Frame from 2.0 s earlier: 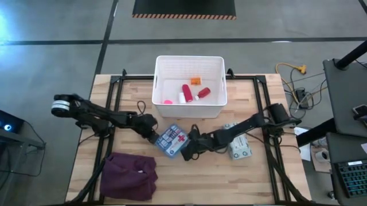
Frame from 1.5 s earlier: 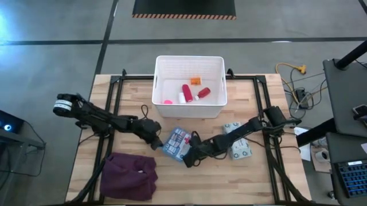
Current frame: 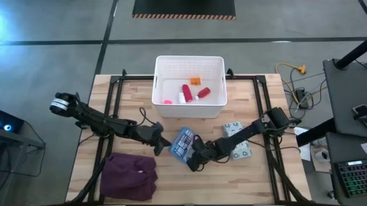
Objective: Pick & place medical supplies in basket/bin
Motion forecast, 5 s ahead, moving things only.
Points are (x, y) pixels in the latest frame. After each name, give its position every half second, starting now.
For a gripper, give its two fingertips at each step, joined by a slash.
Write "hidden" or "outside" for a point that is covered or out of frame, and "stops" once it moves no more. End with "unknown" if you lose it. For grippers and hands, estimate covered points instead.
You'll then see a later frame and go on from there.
blue first aid kit: (184, 145) (181, 145) (182, 145) (181, 145) (183, 149) (192, 154) (195, 154) (198, 153) stops
robot's left gripper: (171, 145)/(171, 145) (174, 144)/(174, 144) (163, 134)/(163, 134) (166, 140)/(166, 140) (173, 144)/(173, 144) (183, 147)/(183, 147) (194, 154)/(194, 154) (197, 154)/(197, 154) stops
robot's right gripper: (194, 157)/(194, 157) (194, 157)/(194, 157) (195, 150)/(195, 150) (192, 147)/(192, 147) (194, 152)/(194, 152) (203, 161)/(203, 161) (204, 159)/(204, 159) (206, 156)/(206, 156) (210, 160)/(214, 154) (209, 147)/(208, 137) (204, 144)/(197, 135)

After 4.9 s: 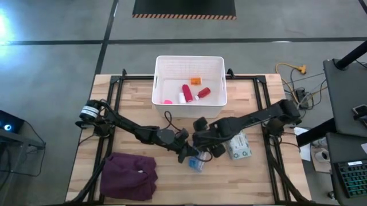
blue first aid kit: (199, 154) (199, 154) (199, 154) (214, 151) (214, 151) (214, 150) (210, 153) (198, 154) stops
robot's left gripper: (198, 154)/(198, 154) (198, 153)/(198, 153) (198, 152)/(198, 152) (196, 150)/(196, 150) (199, 149)/(199, 149) (197, 150)/(197, 150) (197, 150)/(197, 150) (193, 150)/(193, 150) (190, 151)/(190, 151) (188, 152)/(188, 152) (191, 148)/(191, 148)
robot's right gripper: (206, 143)/(200, 134) (204, 149)/(195, 141) (200, 151)/(191, 143) (206, 149)/(199, 140) (221, 156)/(223, 149) (225, 158)/(225, 158) (217, 162)/(217, 162) (204, 162)/(204, 162) (203, 156)/(203, 156) (218, 159)/(218, 159) (216, 159)/(216, 159)

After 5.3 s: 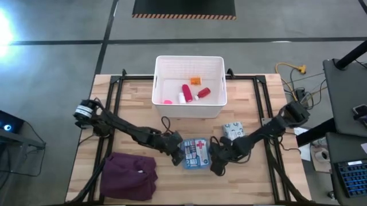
blue first aid kit: (196, 153) (196, 154) (188, 157) (186, 151) (186, 152) (190, 152) (194, 153) (198, 153) (199, 153) (200, 153) (204, 153)
robot's left gripper: (184, 152)/(184, 152) (183, 154)/(183, 154) (178, 153)/(178, 153) (180, 153)/(180, 153) (180, 154)/(180, 154) (183, 154)/(183, 154) (189, 153)/(189, 153) (193, 150)/(193, 150) (193, 150)/(193, 150) (194, 150)/(194, 150) (197, 145)/(197, 145)
robot's right gripper: (213, 157)/(213, 157) (209, 153)/(209, 153) (199, 158)/(199, 158) (192, 147)/(192, 147) (190, 150)/(192, 146) (187, 154)/(192, 147) (191, 153)/(198, 147) (192, 152)/(199, 147) (195, 153)/(201, 146) (195, 155)/(202, 149) (201, 160)/(207, 152)

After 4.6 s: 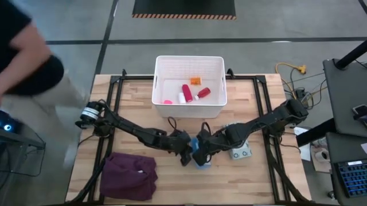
blue first aid kit: (200, 153) (205, 153) (208, 156) (214, 159) (224, 166) (227, 169) (231, 172) (227, 169) (224, 166) (223, 164) (224, 162)
robot's left gripper: (195, 149)/(195, 149) (198, 145)/(198, 145) (201, 147)/(201, 147) (208, 148)/(208, 148) (219, 158)/(219, 158) (212, 158)/(212, 158) (219, 164)/(219, 164) (216, 168)/(216, 168) (213, 167)/(213, 167) stops
robot's right gripper: (196, 156)/(203, 150) (202, 160)/(208, 152) (204, 162)/(210, 154) (210, 160)/(216, 152) (230, 162)/(235, 152) (246, 171)/(248, 161) (252, 189)/(257, 183) (240, 185)/(245, 179) (231, 177)/(236, 170) (223, 165)/(228, 157) (231, 158)/(238, 153)

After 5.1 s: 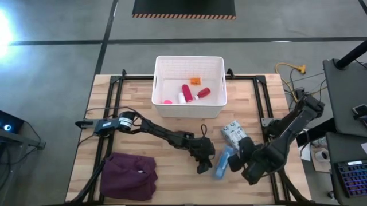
blue first aid kit: (224, 162) (222, 162) (220, 162) (218, 162) (220, 162) (222, 162) (222, 159) (215, 146) (209, 133) (206, 98) (204, 88)
robot's left gripper: (212, 167)/(212, 167) (212, 167)/(212, 167) (213, 164)/(213, 164) (213, 164)/(213, 164) (215, 162)/(215, 162) (215, 162)/(215, 162) (209, 159)/(209, 159) (188, 144)/(188, 144) (167, 131)/(167, 131) (164, 125)/(164, 125) (165, 124)/(165, 125)
robot's right gripper: (233, 159)/(241, 155) (229, 158)/(241, 158) (223, 151)/(234, 154) (217, 151)/(229, 154) (217, 150)/(229, 153) (218, 151)/(229, 153) (220, 157)/(233, 159) (219, 161)/(230, 163) (215, 161)/(220, 161) (214, 84)/(218, 85) (199, 71)/(207, 72)

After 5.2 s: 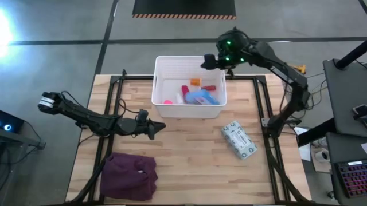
patterned white wipes pack: (239, 140) (239, 140) (239, 140) (239, 140) (217, 155) (200, 167) (198, 167) (197, 166) (195, 163) (193, 161) (196, 160)
robot's left gripper: (164, 124)/(165, 125) (165, 120)/(167, 121) (182, 133)/(183, 135) (184, 135)/(186, 137) (180, 139)/(182, 141) (172, 144)/(174, 146) (176, 152)/(179, 154) (184, 164)/(187, 167) (184, 163)/(188, 166) (186, 160)/(190, 164) (186, 153)/(190, 157)
robot's right gripper: (201, 68)/(210, 68) (232, 105)/(244, 100) (245, 133)/(253, 131) (249, 129)/(249, 129) (223, 142)/(224, 142) (210, 142)/(212, 140) (206, 169)/(213, 164) (207, 173)/(214, 172) (196, 169)/(202, 168) (188, 160)/(193, 157) (191, 161)/(198, 156)

